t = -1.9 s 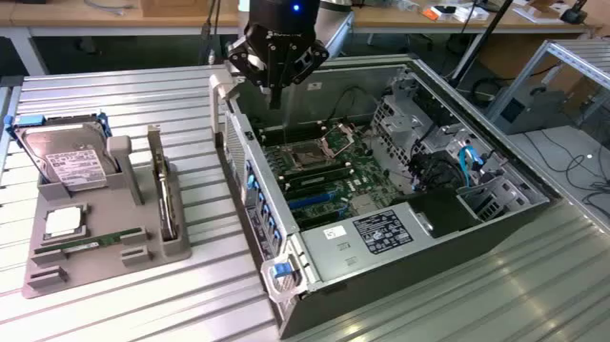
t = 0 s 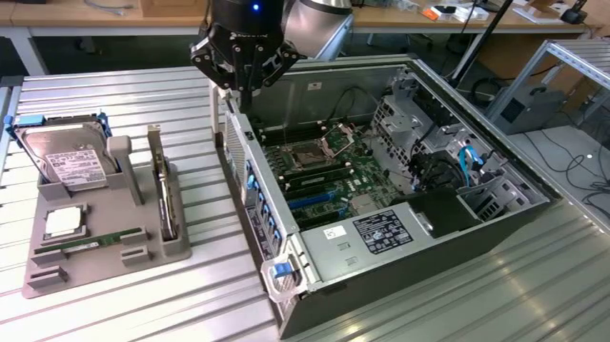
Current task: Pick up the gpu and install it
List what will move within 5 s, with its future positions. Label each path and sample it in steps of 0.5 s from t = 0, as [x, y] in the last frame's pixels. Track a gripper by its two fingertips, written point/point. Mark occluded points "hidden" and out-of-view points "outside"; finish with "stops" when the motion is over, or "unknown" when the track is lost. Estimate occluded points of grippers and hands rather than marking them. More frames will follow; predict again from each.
gripper: [244, 108]/[243, 108] [241, 108]/[241, 108] [236, 109]/[236, 109] [232, 109]/[232, 109] [228, 109]/[228, 109] [223, 110]/[222, 110] [219, 110]/[218, 111] [216, 111]/[215, 111] [213, 111]/[213, 111] [211, 111]/[210, 111] [208, 112]/[207, 112]

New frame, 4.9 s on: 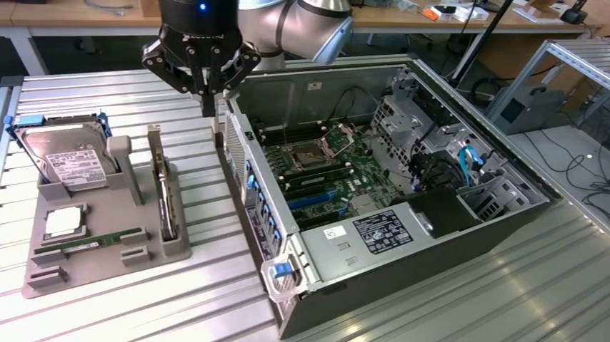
gripper: [208, 112]/[208, 112] [205, 112]/[205, 112] [200, 113]/[200, 113] [194, 113]/[193, 113] [189, 114]/[189, 114] [185, 114]/[184, 114] [179, 115]/[179, 115] [175, 116]/[175, 116] [170, 116]/[170, 116] [166, 117]/[166, 117] [163, 117]/[162, 117]

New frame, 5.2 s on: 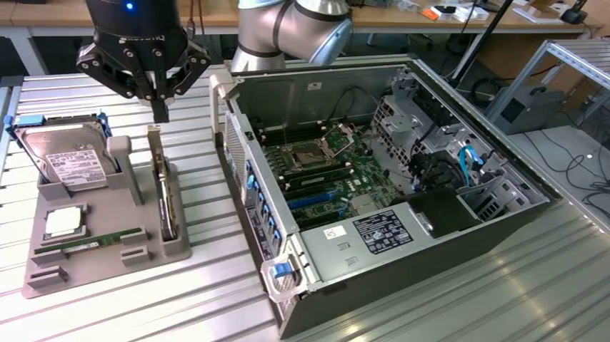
gripper: [160, 117]/[160, 117] [153, 118]/[152, 118] [150, 118]/[150, 118] [150, 118]/[150, 118] [150, 118]/[150, 118] [164, 117]/[135, 119] [166, 116]/[132, 119] [164, 117]/[130, 120] stops

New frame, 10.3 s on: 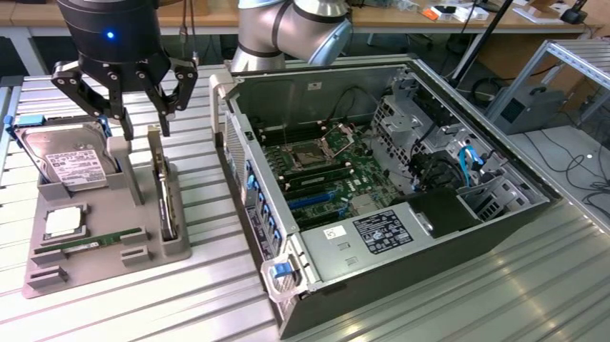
gripper: [164, 131]/[131, 134] [164, 132]/[131, 135] [164, 133]/[131, 136] [164, 134]/[132, 137] [165, 138]/[133, 141] [165, 139]/[133, 143] [166, 141]/[134, 145] [166, 143]/[134, 146] stops

